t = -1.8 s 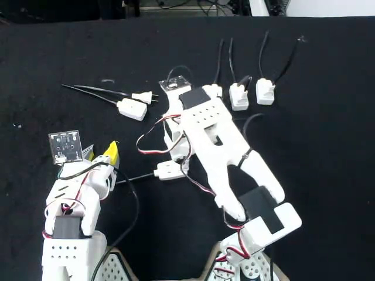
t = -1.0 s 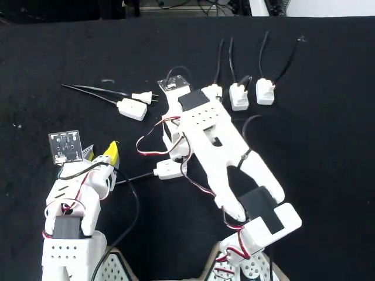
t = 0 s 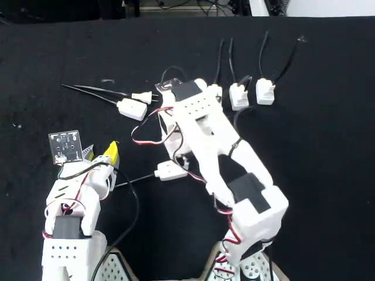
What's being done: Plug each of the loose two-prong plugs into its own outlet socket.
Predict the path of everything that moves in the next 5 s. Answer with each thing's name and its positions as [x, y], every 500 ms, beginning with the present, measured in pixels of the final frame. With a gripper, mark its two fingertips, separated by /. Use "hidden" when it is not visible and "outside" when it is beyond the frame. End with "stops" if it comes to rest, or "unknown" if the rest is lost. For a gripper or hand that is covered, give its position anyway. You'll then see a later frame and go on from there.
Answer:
right gripper: [182, 161]/[189, 157] [178, 155]/[186, 151] [175, 157]/[183, 153] [175, 156]/[183, 152] [175, 157]/[183, 153] [176, 159]/[185, 155] [177, 161]/[185, 157] [177, 160]/[185, 155] stops

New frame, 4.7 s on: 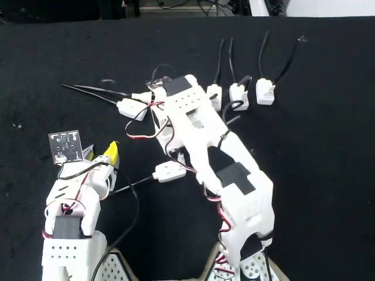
white outlet socket with black cord: [168, 172] [168, 172] [167, 173] [165, 170] [163, 166] [163, 166] [163, 167] [165, 164] [167, 161] [169, 150] [171, 112]
left gripper: [114, 142]/[93, 145] [114, 142]/[93, 145] [114, 142]/[93, 145] [114, 142]/[93, 145] [114, 142]/[93, 145] [111, 141]/[90, 145] [71, 141]/[54, 154] [45, 141]/[31, 160] stops
right gripper: [178, 157]/[186, 153] [177, 157]/[185, 153] [175, 160]/[184, 155] [172, 160]/[182, 154] [169, 155]/[181, 146] [173, 157]/[180, 141] [173, 166]/[171, 146] [172, 169]/[167, 150] [172, 167]/[169, 149] [171, 157]/[171, 142] [167, 117]/[178, 109]

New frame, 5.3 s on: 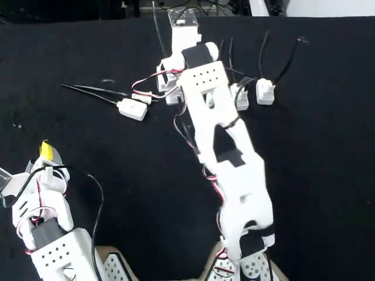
white outlet socket with black cord: [172, 89] [175, 84] [178, 92] [186, 97] [186, 105] [185, 101] [184, 91] [199, 88] [215, 69] hidden hidden
white two-prong plug with black cord: [179, 99] [179, 95] [181, 102] [189, 105] [190, 112] [189, 109] [188, 100] [202, 98] hidden hidden hidden
right gripper: [165, 93]/[182, 88] [167, 86]/[184, 86] [170, 94]/[187, 93] [178, 97]/[195, 96] [178, 105]/[195, 102] [177, 101]/[195, 99] [176, 92]/[193, 91] [191, 88]/[208, 89] [207, 69]/[224, 70] [253, 44]/[272, 47] [346, 51]/[364, 58]

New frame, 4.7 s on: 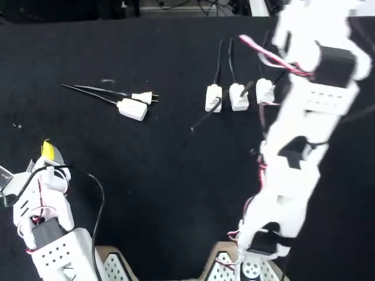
white outlet socket with black cord: hidden hidden [320, 87] [305, 95] [304, 100] [303, 105] [303, 106] hidden [303, 106] stops
left gripper: [45, 141]/[32, 159] [45, 141]/[32, 159] [45, 141]/[32, 159] [46, 141]/[32, 159] [46, 141]/[32, 159] [46, 141]/[32, 159] [46, 141]/[32, 159] [46, 141]/[32, 159] [46, 141]/[32, 159] [59, 135]/[42, 149] [75, 126]/[54, 136]
right gripper: [281, 35]/[301, 40] [336, 64]/[354, 70] [312, 88]/[329, 90] [304, 88]/[323, 89] [318, 72]/[340, 74] [332, 56]/[357, 59] [321, 25]/[348, 35] [238, 73]/[264, 78] [166, 124]/[181, 116] [152, 145]/[164, 135] [152, 159]/[163, 150]

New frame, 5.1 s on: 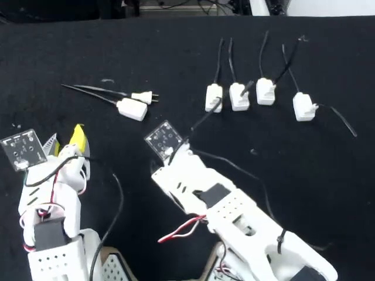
white outlet socket with black cord: [129, 108] [129, 108] [129, 108] [129, 108] [129, 108] [128, 114] [116, 142] [114, 160] [102, 170] [98, 179] [97, 179]
left gripper: [79, 125]/[57, 133] [82, 121]/[61, 129] [94, 112]/[76, 123] [111, 95]/[96, 116] [119, 83]/[103, 108] [123, 88]/[107, 117] [116, 126]/[110, 129] [115, 145]/[110, 146] [107, 156]/[100, 156] [108, 162]/[91, 162] [89, 170]/[71, 177]

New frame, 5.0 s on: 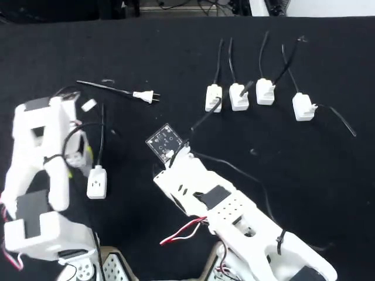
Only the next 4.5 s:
white outlet socket with black cord: [97, 179] [97, 179] [97, 179] [112, 181] [121, 182] [121, 183] [119, 183] [114, 182] stops
left gripper: [89, 170]/[71, 177] [77, 179]/[69, 181] [76, 174]/[69, 177] [100, 172]/[93, 174] [117, 174]/[111, 176] [123, 183]/[115, 184] [115, 189]/[102, 190] [96, 186]/[77, 191] [86, 174]/[66, 180] [106, 170]/[85, 175]

